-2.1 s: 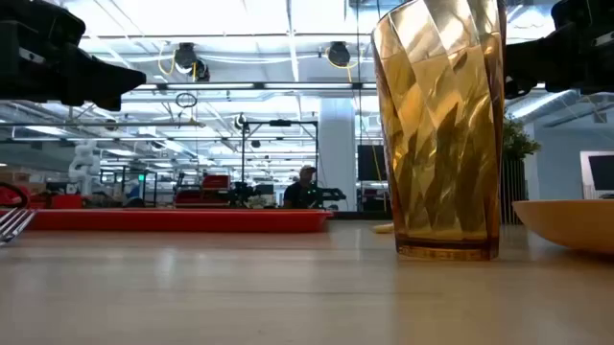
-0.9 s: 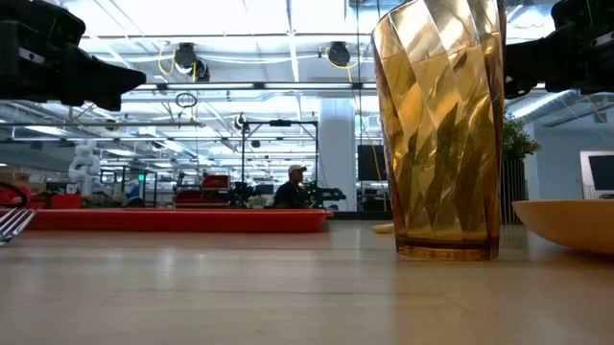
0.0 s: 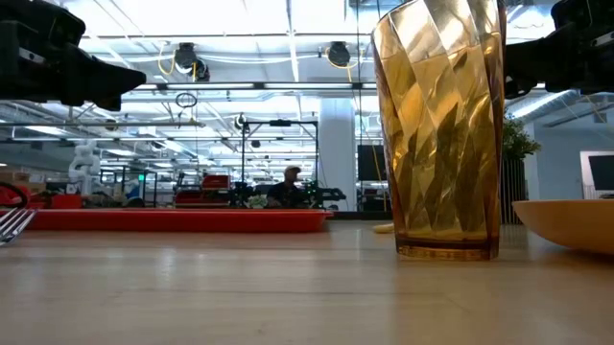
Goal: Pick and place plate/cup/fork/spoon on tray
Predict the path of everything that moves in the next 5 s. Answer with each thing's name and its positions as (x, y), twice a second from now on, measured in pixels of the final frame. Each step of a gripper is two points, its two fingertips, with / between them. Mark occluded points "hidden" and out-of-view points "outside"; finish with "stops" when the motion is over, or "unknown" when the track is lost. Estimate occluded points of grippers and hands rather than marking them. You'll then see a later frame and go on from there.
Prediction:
robot's left gripper: (145, 79)/(143, 78) (145, 79)/(143, 78) (145, 79)/(143, 78) (144, 79)/(143, 78) (145, 79)/(143, 78) (145, 77)/(143, 77) (146, 71)/(144, 70) (147, 29)/(146, 26) outside outside outside
robot's right gripper: (489, 52)/(489, 52) (482, 43)/(482, 43) outside outside outside outside outside outside (383, 13)/(383, 13) outside outside

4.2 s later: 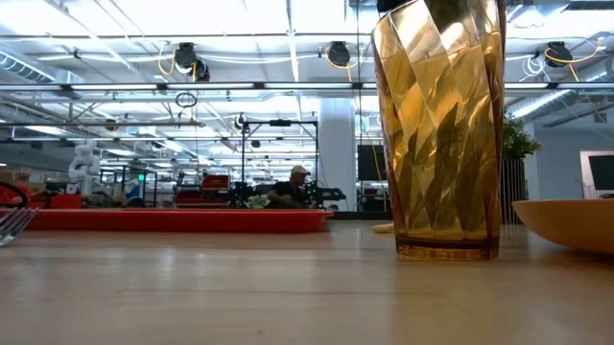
amber faceted cup: (441, 127) (441, 127) (441, 127) (441, 127) (441, 127) (426, 128) (370, 77) (315, 0) hidden hidden hidden
robot's right gripper: (381, 9)/(381, 9) outside outside outside (541, 14)/(475, 36) (484, 64)/(471, 64) (419, 12)/(418, 12) outside outside outside outside

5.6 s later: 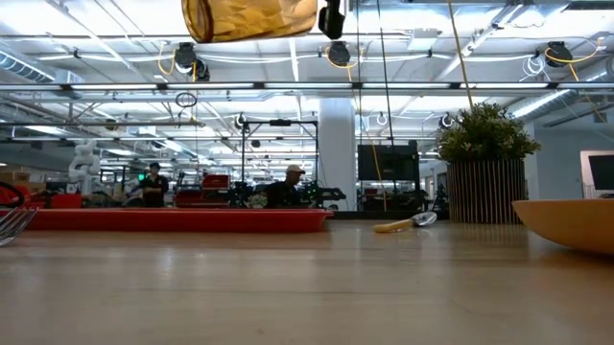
robot's left gripper: outside (212, 22)/outside (215, 46)/outside (241, 35)/outside (241, 26)/outside outside outside outside outside outside outside

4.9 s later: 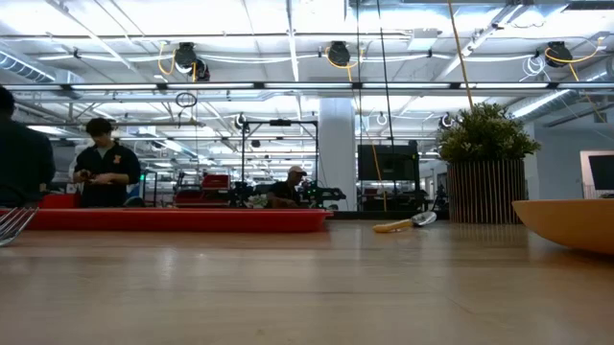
amber faceted cup: hidden hidden hidden hidden (318, 6) (324, 16) (325, 16) (328, 13) (330, 10) (321, 14) (302, 26)
robot's left gripper: outside outside outside outside outside outside outside outside outside outside (263, 9)/(263, 8)
robot's right gripper: outside outside outside outside outside/(304, 11) (305, 11)/(312, 24) (307, 16)/(314, 27) (306, 11)/(314, 27) outside/(311, 25) (306, 13)/(315, 35) (317, 33)/(327, 49)

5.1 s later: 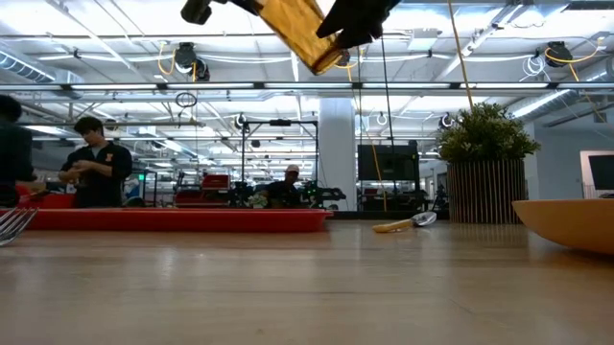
amber faceted cup: (297, 29) (262, 34) (229, 69) (197, 104) (164, 139) (172, 154) (172, 162) (169, 169) (168, 173) (193, 159) (212, 145)
robot's left gripper: (257, 12)/(257, 11) (225, 16)/(226, 16) (180, 48)/(181, 47) (151, 78)/(151, 78) (146, 111)/(147, 111) (150, 128)/(151, 128) (154, 132)/(155, 132) (148, 136)/(149, 136) (153, 142)/(154, 142) (184, 130)/(185, 130) (186, 116)/(187, 116)
robot's right gripper: (319, 37)/(330, 52) (330, 54)/(341, 66) (330, 50)/(344, 68) (329, 48)/(344, 67) (329, 48)/(344, 67) (331, 50)/(345, 68) (330, 45)/(344, 68) (367, 45)/(372, 73) (394, 3)/(393, 35) (340, 27)/(343, 59) (289, 148)/(293, 151)

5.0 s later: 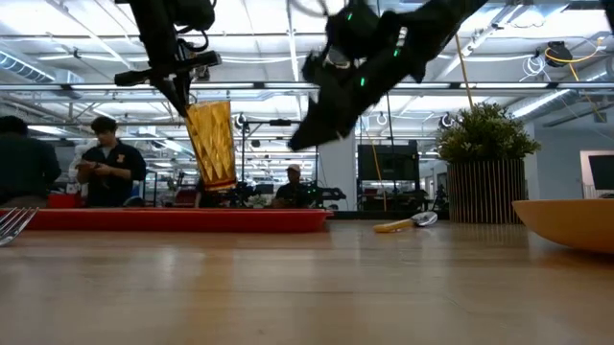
amber faceted cup: (212, 145) (214, 141) (216, 140) (217, 139) (199, 148) (192, 155) (185, 162) (175, 171) (162, 176) (165, 177) (173, 177)
red tray: (161, 219) (161, 219) (161, 219) (163, 219) (179, 219) (191, 219) (203, 219) stops
robot's left gripper: (186, 116)/(187, 116) (188, 113)/(188, 113) (189, 112)/(190, 112) (190, 112)/(191, 112) (174, 116)/(175, 116) (159, 118)/(160, 118) (162, 124)/(163, 124) (156, 137)/(157, 137) (149, 139)/(155, 139) (155, 138)/(161, 138) (163, 138)/(163, 138)
robot's right gripper: (289, 148)/(293, 151) (308, 192)/(309, 192) (326, 208)/(326, 208) (318, 215)/(318, 215) (337, 219)/(337, 219) (346, 204)/(346, 204) (359, 120)/(359, 120) (381, 97)/(381, 97) stops

